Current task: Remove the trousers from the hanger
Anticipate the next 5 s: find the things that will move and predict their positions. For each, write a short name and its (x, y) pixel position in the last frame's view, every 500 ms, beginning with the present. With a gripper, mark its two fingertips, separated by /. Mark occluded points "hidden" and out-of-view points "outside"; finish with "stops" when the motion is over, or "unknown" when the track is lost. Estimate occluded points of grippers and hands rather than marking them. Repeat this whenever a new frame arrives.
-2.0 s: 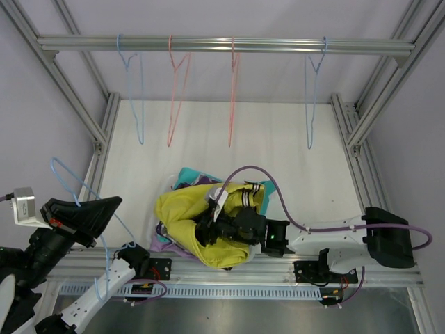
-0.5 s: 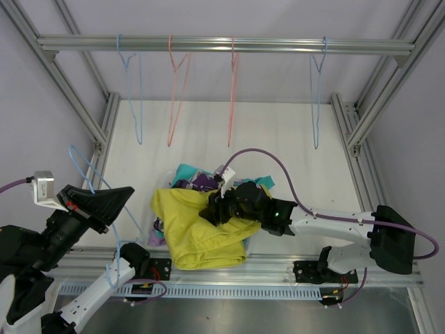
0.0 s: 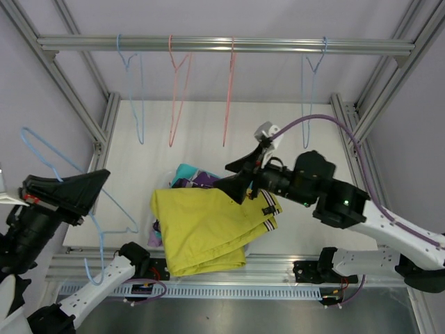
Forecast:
blue wire hanger: (81, 200) (119, 179) (137, 169) (140, 169) (146, 164) (169, 154) (206, 140) (293, 111) (362, 105) (365, 129) (376, 135)
robot's left gripper: (108, 168)/(108, 168) (144, 133)/(144, 133) (148, 130)/(148, 130) (155, 130)/(155, 130) (157, 129)/(157, 128) (132, 126)/(136, 122) (95, 141)/(104, 143) (91, 172)/(107, 173) (103, 177)/(121, 178) (104, 186)/(122, 189) (110, 190)/(127, 193)
robot's right gripper: (214, 182)/(225, 167) (191, 209)/(193, 187) (175, 219)/(172, 198) (169, 222)/(166, 208) (162, 219)/(162, 219) (174, 210)/(174, 210) (212, 189)/(212, 189) (283, 142)/(283, 142) (341, 143)/(341, 143) (334, 153)/(334, 153) (337, 153)/(337, 153)

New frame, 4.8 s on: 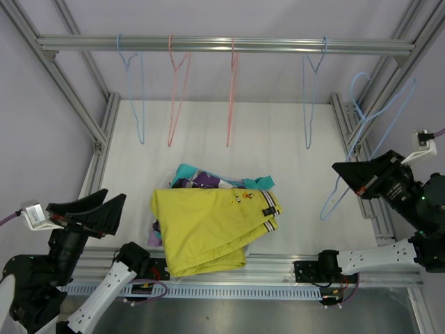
blue wire hanger: (367, 143) (363, 112) (307, 67) (278, 37) (322, 18) (345, 24) (401, 32) (345, 12) (394, 29) (419, 51) (401, 89)
blue wire hanger: (312, 93) (312, 93) (314, 93) (314, 93) (314, 93) (315, 93) (315, 93) (312, 93) (326, 93) (319, 92) (325, 92)
robot's left gripper: (106, 188)/(123, 192) (112, 192)/(129, 195) (111, 197)/(129, 200) (116, 198)/(135, 200) (122, 197)/(142, 199) (130, 193)/(150, 195) (136, 191)/(156, 193) (133, 188)/(155, 187) (139, 176)/(163, 176) (142, 174)/(165, 175) (141, 179)/(163, 181)
robot's right gripper: (334, 163)/(334, 163) (311, 148)/(311, 148) (253, 115)/(253, 115) (263, 62)/(263, 62) (322, 38)/(322, 38) (355, 48)/(355, 48) (380, 39)/(380, 39) (323, 12)/(323, 12) (386, 37)/(386, 37) (410, 52)/(410, 52) (373, 112)/(373, 112)

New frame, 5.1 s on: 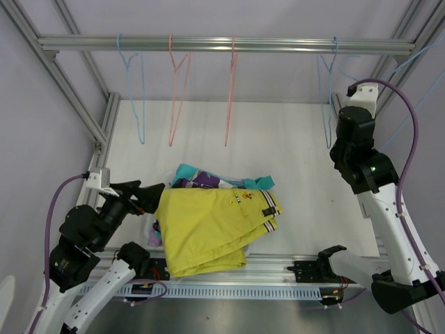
blue wire hanger: (395, 97) (377, 107) (368, 105) (351, 105) (340, 101) (335, 92) (339, 89) (337, 92) (342, 94) (345, 91) (343, 79)
robot's left gripper: (141, 180)/(163, 183) (140, 184)/(162, 187) (139, 186)/(161, 189) (139, 187)/(161, 189) (139, 187)/(160, 190) (137, 187)/(159, 189) (136, 187)/(158, 187) (137, 186)/(160, 186) (137, 186)/(160, 186) (139, 189)/(162, 189) (141, 192)/(164, 193)
robot's right gripper: (366, 124)/(366, 124) (347, 127)/(347, 127) (337, 120)/(337, 120) (328, 115)/(328, 115) (311, 125)/(311, 125) (319, 106)/(319, 106) (328, 95)/(328, 95) (324, 99)/(324, 99) (333, 102)/(323, 112) (350, 86)/(361, 98) (340, 121)/(351, 138)

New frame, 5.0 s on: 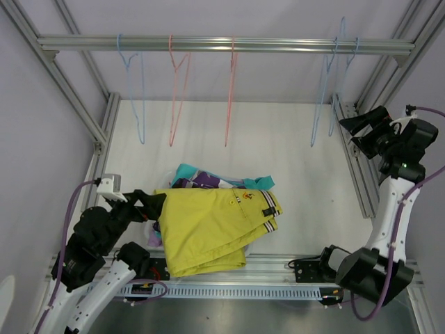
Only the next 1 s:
blue wire hanger: (343, 79) (343, 85) (343, 90)
robot's left gripper: (141, 192)/(164, 193) (132, 183)/(156, 185) (110, 171)/(137, 174)
robot's right gripper: (341, 121)/(353, 138) (309, 128)/(335, 128) (273, 166)/(303, 156)

